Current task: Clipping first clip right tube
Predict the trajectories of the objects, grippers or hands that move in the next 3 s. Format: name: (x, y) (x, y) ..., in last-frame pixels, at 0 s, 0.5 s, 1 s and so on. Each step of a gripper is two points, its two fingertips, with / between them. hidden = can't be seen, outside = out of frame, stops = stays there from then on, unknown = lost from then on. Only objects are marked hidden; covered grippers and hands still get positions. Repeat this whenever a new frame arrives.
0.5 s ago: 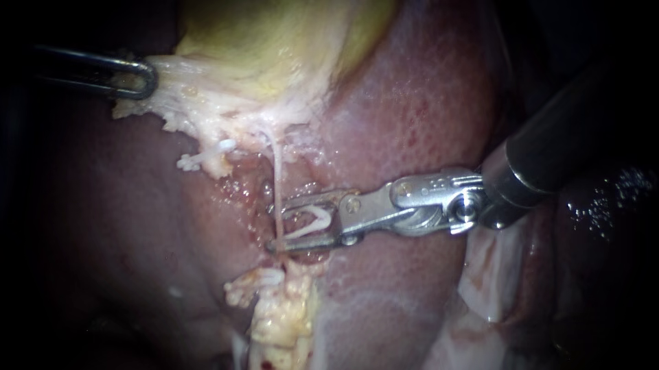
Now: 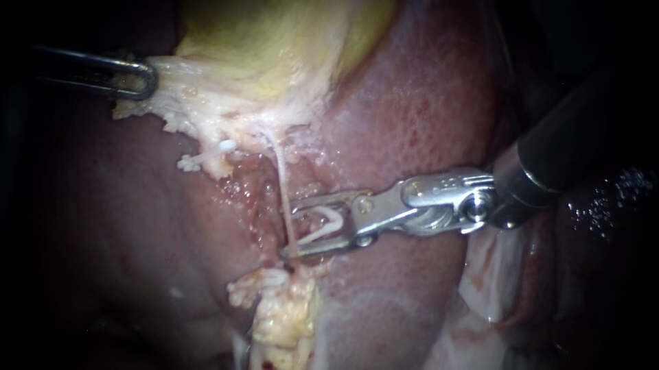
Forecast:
white surgical clip: (320, 224) (333, 223) (340, 226) (327, 242) (314, 258) (302, 270) (296, 270)
right gripper: (288, 209)/(282, 254) (299, 207)/(296, 255) (304, 209)/(304, 259) (288, 224)/(290, 276) (273, 239)/(275, 293) (259, 254)/(262, 304) (253, 266)/(256, 291)

